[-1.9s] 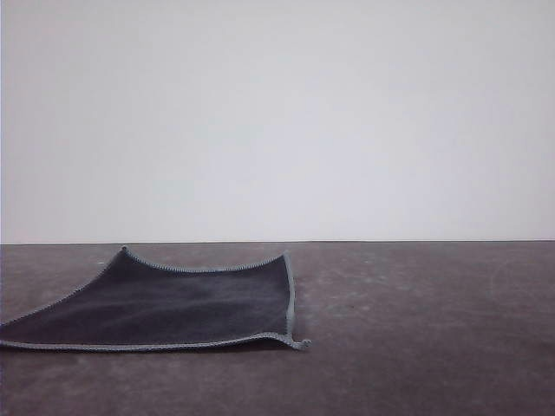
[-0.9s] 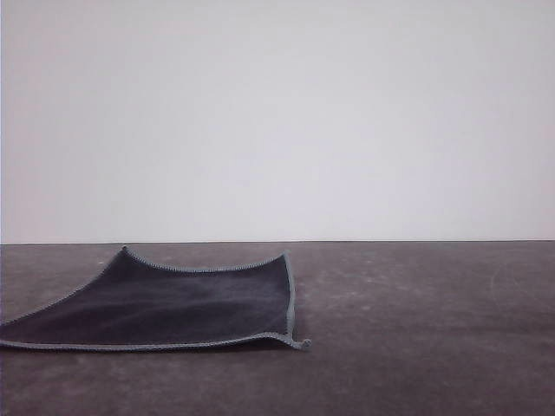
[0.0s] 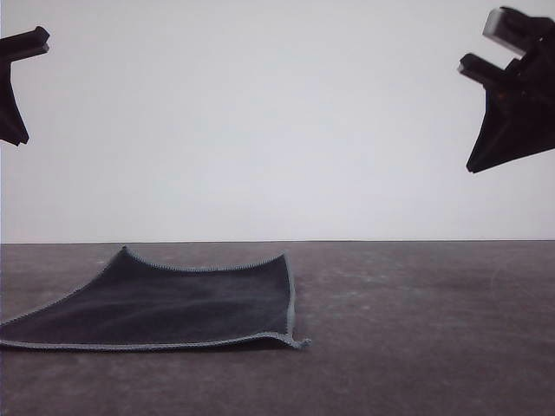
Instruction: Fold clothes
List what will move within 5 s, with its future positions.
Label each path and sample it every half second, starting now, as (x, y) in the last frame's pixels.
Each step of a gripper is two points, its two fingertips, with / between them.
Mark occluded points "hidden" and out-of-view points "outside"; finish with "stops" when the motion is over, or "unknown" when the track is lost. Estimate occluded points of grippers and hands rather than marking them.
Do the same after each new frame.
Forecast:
purple and dark grey cloth: (166, 305) (166, 305) (166, 305) (166, 305) (166, 305) (166, 305) (167, 305) (169, 302) (169, 294) (164, 290) (160, 296)
robot's left gripper: (21, 139)/(22, 138) (7, 142)/(42, 134) (42, 209)/(73, 197) (97, 265)/(123, 254) (114, 270)/(138, 258) (123, 277)/(146, 264) (136, 272)/(140, 270) (132, 278)/(132, 278) (123, 255)/(123, 254) (92, 255)/(92, 255) (76, 258)/(76, 257)
robot's right gripper: (464, 166)/(464, 166) (440, 158)/(478, 177) (383, 162)/(414, 188) (308, 225)/(335, 251) (266, 245)/(292, 272) (246, 246)/(271, 270) (262, 261)/(263, 261) (260, 251)/(260, 251) (258, 239)/(258, 239) (256, 250)/(257, 250) (256, 259)/(256, 259)

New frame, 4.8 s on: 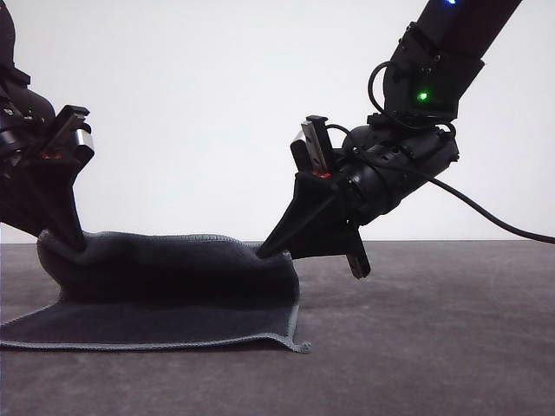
purple and dark grey cloth: (160, 292) (158, 304) (156, 313) (156, 313) (156, 313) (156, 313) (156, 312) (146, 309) (128, 304) (114, 302) (101, 300)
robot's left gripper: (81, 257)/(81, 257) (63, 262)/(73, 253) (68, 257)/(87, 235) (56, 174)/(73, 158) outside/(7, 103) outside/(7, 103) outside/(8, 103) outside/(12, 100) stops
robot's right gripper: (255, 257)/(256, 257) (258, 257)/(260, 263) (252, 240)/(263, 268) (293, 137)/(307, 159) (388, 88)/(406, 107) (288, 262)/(315, 292) (262, 283)/(288, 317) (249, 301)/(249, 301) (160, 221)/(160, 221) (53, 235)/(53, 235) (23, 217)/(50, 255)

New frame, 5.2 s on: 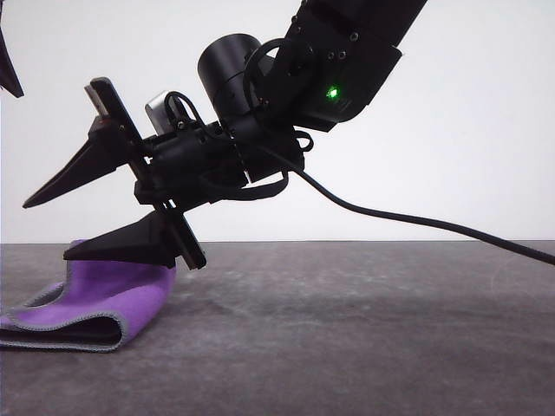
robot's left gripper: outside/(13, 99) outside/(15, 99) outside/(15, 99) outside/(20, 99) (1, 120)/(2, 120) (5, 120)/(6, 120) outside outside outside stops
robot's right gripper: (18, 209)/(44, 248) (192, 151)/(221, 173) (434, 86)/(462, 95) outside outside outside outside outside outside outside outside

